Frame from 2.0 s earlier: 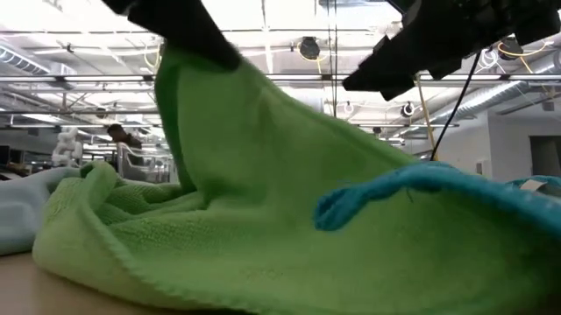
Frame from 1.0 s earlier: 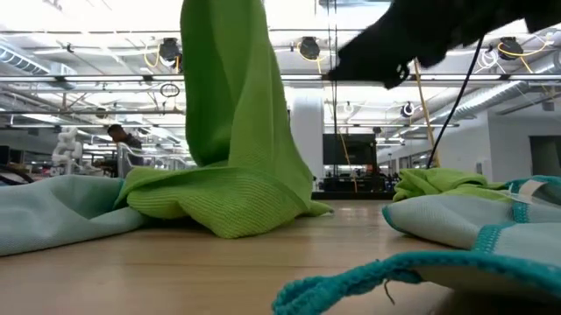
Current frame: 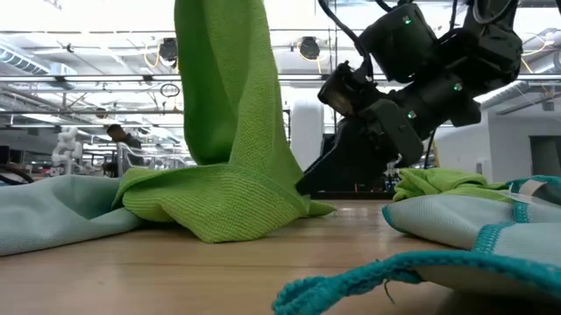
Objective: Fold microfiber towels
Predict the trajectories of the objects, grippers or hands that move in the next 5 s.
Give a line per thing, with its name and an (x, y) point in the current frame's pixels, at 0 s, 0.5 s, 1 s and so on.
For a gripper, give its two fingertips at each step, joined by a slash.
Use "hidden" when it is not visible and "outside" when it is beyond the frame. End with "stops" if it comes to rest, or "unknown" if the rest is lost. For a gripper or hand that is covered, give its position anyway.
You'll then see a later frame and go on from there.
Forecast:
green microfiber towel: (226, 147) (237, 133) (254, 119) (290, 103) (351, 106) (340, 103) (311, 113) (304, 133) (315, 147) stops
robot's left gripper: outside outside outside (232, 1)/(233, 0) outside outside outside (235, 75)/(235, 75) (233, 127)/(233, 127) (209, 136)/(209, 136) (208, 136)/(207, 137)
robot's right gripper: (297, 191)/(294, 191) (301, 190)/(300, 191) (343, 107)/(343, 107) (391, 12)/(391, 12) outside outside outside (408, 6)/(407, 7) (406, 26)/(405, 26) stops

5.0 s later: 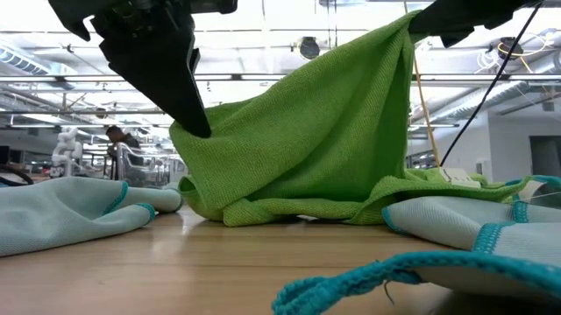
green microfiber towel: (314, 147) (313, 146) (309, 140) (323, 111) (333, 89) (311, 120) (294, 146) (294, 150) (294, 155) (290, 157) (288, 157)
robot's left gripper: (208, 136)/(207, 137) (198, 137)/(196, 138) (186, 138)/(186, 139) outside outside outside (179, 57)/(179, 57) (179, 57)/(179, 57) (201, 73)/(201, 74) (186, 75)/(186, 75) (159, 107)/(158, 107)
robot's right gripper: (405, 28)/(405, 29) (405, 28)/(405, 29) (405, 28)/(405, 28) outside outside outside (373, 39)/(373, 39) (388, 56)/(387, 57) (382, 61)/(382, 61) (391, 88)/(391, 89) (421, 85)/(421, 85)

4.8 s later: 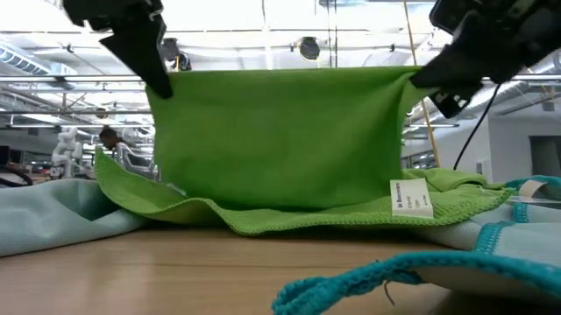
green microfiber towel: (285, 157) (293, 156) (296, 164) (296, 166) (296, 169) (296, 172) (305, 186) (289, 208) stops
robot's left gripper: (168, 97)/(168, 97) (151, 115)/(151, 115) (185, 103)/(185, 104) (174, 97)/(174, 97) (152, 135)/(152, 135) (147, 141)/(147, 142) (140, 171)/(139, 172) (145, 163)/(139, 164) (133, 160)/(117, 162) (125, 107)/(102, 95) (161, 44)/(144, 22)
robot's right gripper: (412, 83)/(412, 84) (428, 64)/(427, 64) (419, 89)/(419, 89) (433, 85)/(433, 85) (445, 117)/(445, 118) (449, 127)/(449, 127) (465, 134)/(451, 146) (463, 129)/(437, 152) (550, 132)/(494, 150) (546, 191)/(454, 174) (522, 207)/(462, 186)

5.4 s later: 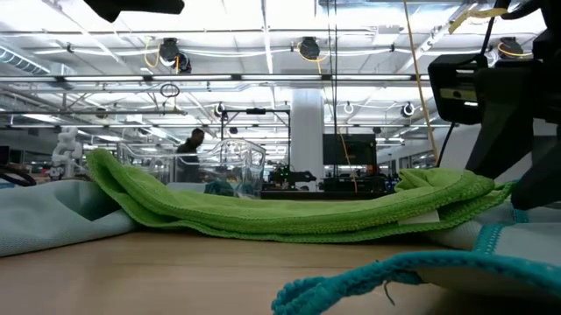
green microfiber towel: (289, 210) (288, 212) (288, 210) (291, 203) (287, 200) (285, 198) (278, 174) (254, 155) (245, 153) stops
grey towel with teal trim: (478, 249) (469, 254) (463, 256) (463, 254) (463, 254) (463, 254) (463, 254) (463, 254) (454, 255) stops
robot's left gripper: (183, 6)/outside (198, 15)/outside (254, 37)/(256, 14) (375, 42)/(408, 33) (378, 134)/(419, 143) (401, 157)/(409, 160) (341, 140)/(341, 140) (254, 69)/(254, 69) (246, 75)/(246, 75) (245, 78)/(245, 78) (244, 80)/(243, 80)
robot's right gripper: (509, 201)/(472, 188) (498, 225)/(460, 207) (463, 198)/(460, 197) (412, 148)/(411, 148) (396, 130)/(395, 130) (388, 117)/(387, 117) (480, 121)/(440, 117) (500, 193)/(451, 171) (489, 210)/(442, 173) (491, 182)/(446, 150) (479, 219)/(441, 187)

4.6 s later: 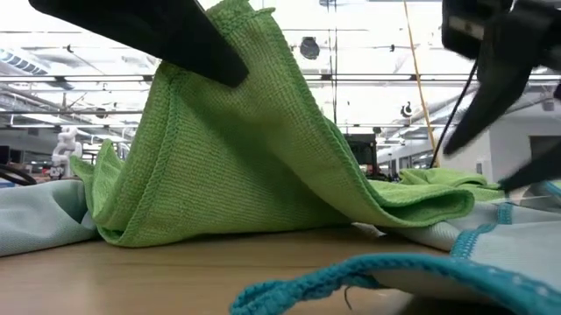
green microfiber towel: (243, 154) (241, 155) (239, 156) (239, 157) (239, 156) (240, 153) (241, 151) (248, 103) (304, 89) (284, 105) (259, 157)
grey towel with teal trim: (456, 255) (452, 256) (449, 258) (444, 259) stops
robot's left gripper: (245, 78)/(245, 78) (243, 80)/(243, 80) (240, 83)/(240, 83) (239, 85)/(239, 85) (239, 87)/(239, 87) (239, 87)/(239, 87) (241, 78)/(241, 78) outside (249, 5)/(249, 5) (216, 16)/(215, 15) (200, 103)/(199, 103)
robot's right gripper: (484, 188)/(442, 157) (482, 222)/(443, 190) (476, 216)/(436, 181) (460, 142)/(419, 110) (458, 232)/(413, 201) (441, 227)/(415, 208) (441, 146)/(438, 144) outside outside (418, 5)/(418, 5) (378, 92)/(378, 92)

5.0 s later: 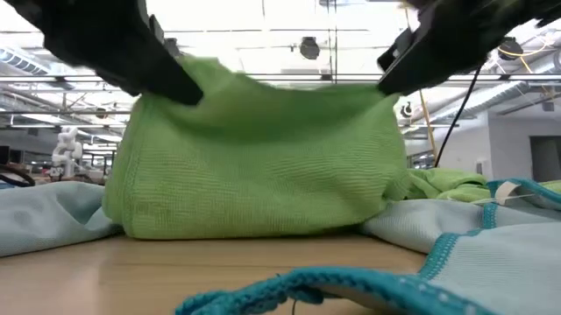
green microfiber towel: (259, 157) (256, 144) (276, 86) (285, 116) (257, 153) (254, 180) (254, 188) (254, 196) (254, 201) stops
robot's left gripper: (200, 103)/(199, 103) (221, 61)/(221, 61) outside (218, 38)/(218, 38) (196, 101)/(196, 101) (200, 156)/(200, 156) (201, 163)/(203, 163) (206, 136)/(212, 132) (246, 82)/(253, 74) (258, 198)/(264, 200) (255, 207)/(261, 208)
robot's right gripper: (378, 92)/(378, 92) (344, 58)/(343, 59) outside (421, 51)/(420, 52) (365, 94)/(365, 94) (334, 138)/(334, 139) (331, 147)/(331, 148) (337, 122)/(335, 130) (344, 119)/(339, 126) (341, 193)/(341, 193) (368, 204)/(368, 204)

